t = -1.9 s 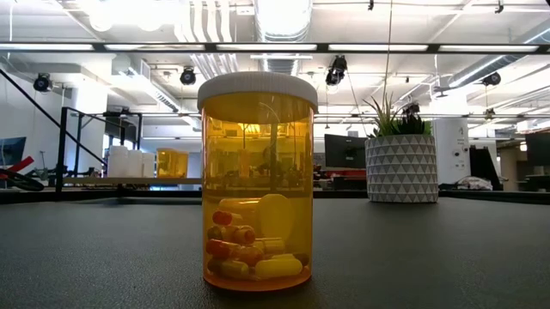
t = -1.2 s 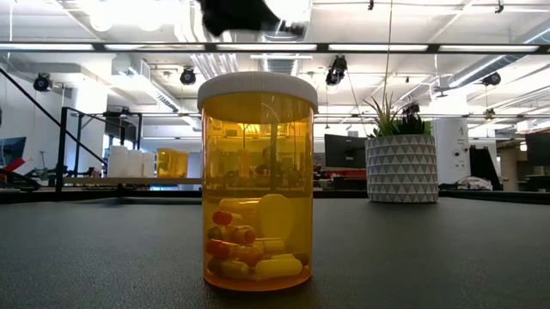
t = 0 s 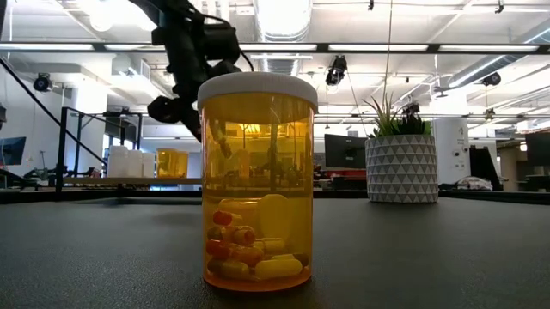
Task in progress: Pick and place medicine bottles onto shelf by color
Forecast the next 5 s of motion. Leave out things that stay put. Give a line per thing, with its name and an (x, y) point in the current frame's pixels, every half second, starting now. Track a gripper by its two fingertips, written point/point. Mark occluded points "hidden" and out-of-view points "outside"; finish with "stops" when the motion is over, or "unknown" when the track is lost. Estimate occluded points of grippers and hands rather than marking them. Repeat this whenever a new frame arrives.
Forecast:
clear blue bottle with red pills: (220, 141) (205, 145) (200, 150) (203, 153) (203, 153) (203, 154) (203, 154) (201, 155) (200, 158) (200, 161) (201, 162)
left gripper: (204, 141)/(223, 132) (192, 142)/(206, 138) (189, 145)/(202, 144) (192, 148)/(205, 147) (192, 148)/(205, 147) (192, 149)/(205, 148) (192, 149)/(205, 148) (190, 151)/(203, 150) (188, 153)/(200, 153) (189, 157)/(200, 156) (189, 158)/(201, 157)

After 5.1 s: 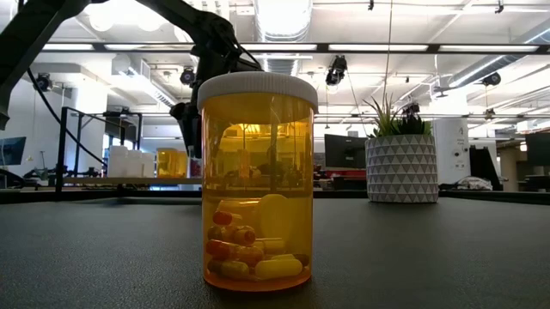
left gripper: (189, 158)/(201, 157) (188, 157)/(202, 158) (192, 132)/(216, 128) (234, 86)/(250, 75) (268, 56)/(280, 41) (238, 66)/(246, 55) (214, 75)/(213, 68) (247, 54)/(237, 44) (262, 32)/(251, 26) (277, 9)/(265, 7) (303, 7)/(281, 10)

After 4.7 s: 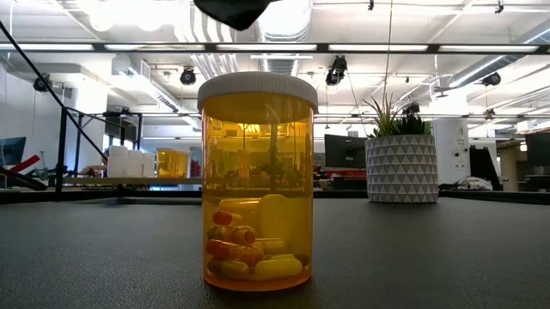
orange pill bottle with white cap: (258, 181) (258, 181) (258, 181) (258, 181) (258, 181) (258, 181) (242, 157) (223, 128) (202, 133) (182, 138) (165, 144)
left gripper: (284, 0)/(271, 0) (316, 11)/(287, 17) (339, 25)/(299, 33) (331, 46)/(292, 51) (309, 75)/(278, 76) (299, 115)/(279, 127) (273, 108)/(265, 117) (244, 90)/(247, 91) (212, 104)/(224, 107) (180, 118)/(200, 123) (154, 131)/(181, 137)

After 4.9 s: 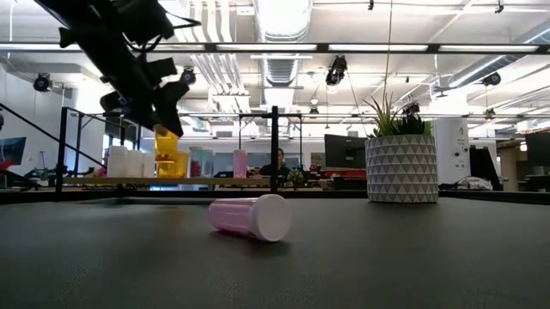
orange pill bottle with white cap: (166, 142) (163, 149) (160, 156) stops
left gripper: (155, 130)/(181, 136) (151, 138)/(178, 144) (148, 147)/(174, 153) (145, 151)/(172, 157) (148, 146)/(174, 149) (162, 119)/(180, 115) (186, 77)/(191, 60) (210, 34)/(202, 4) (180, 0)/(165, 0) outside outside

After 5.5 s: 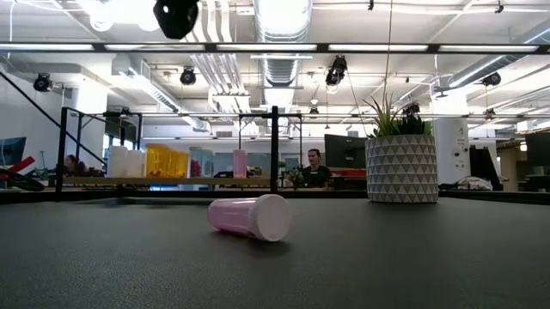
left gripper: (197, 10)/(189, 0) (253, 49)/(242, 0) (278, 45)/(256, 10) (269, 56)/(244, 20) (245, 70)/(239, 46) (190, 102)/(234, 111) (137, 92)/(202, 110) (136, 81)/(204, 100) (177, 139)/(229, 136) (196, 192)/(244, 177) (216, 232)/(256, 208)
right gripper: outside outside outside outside outside outside (441, 9)/(443, 0) (388, 88)/(382, 47) (391, 120)/(379, 88) (388, 118)/(376, 86) (386, 114)/(374, 81)

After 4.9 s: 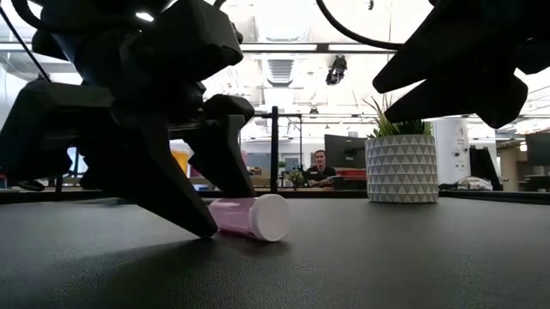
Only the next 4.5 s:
pink bottle with white cap: (250, 217) (271, 202) (306, 104) hidden hidden hidden hidden hidden hidden hidden
left gripper: (211, 235)/(256, 210) (235, 221)/(255, 200) (280, 123)/(283, 106) outside outside outside outside outside outside outside
right gripper: (386, 116)/(374, 85) (387, 104)/(376, 67) outside outside outside outside outside outside outside outside

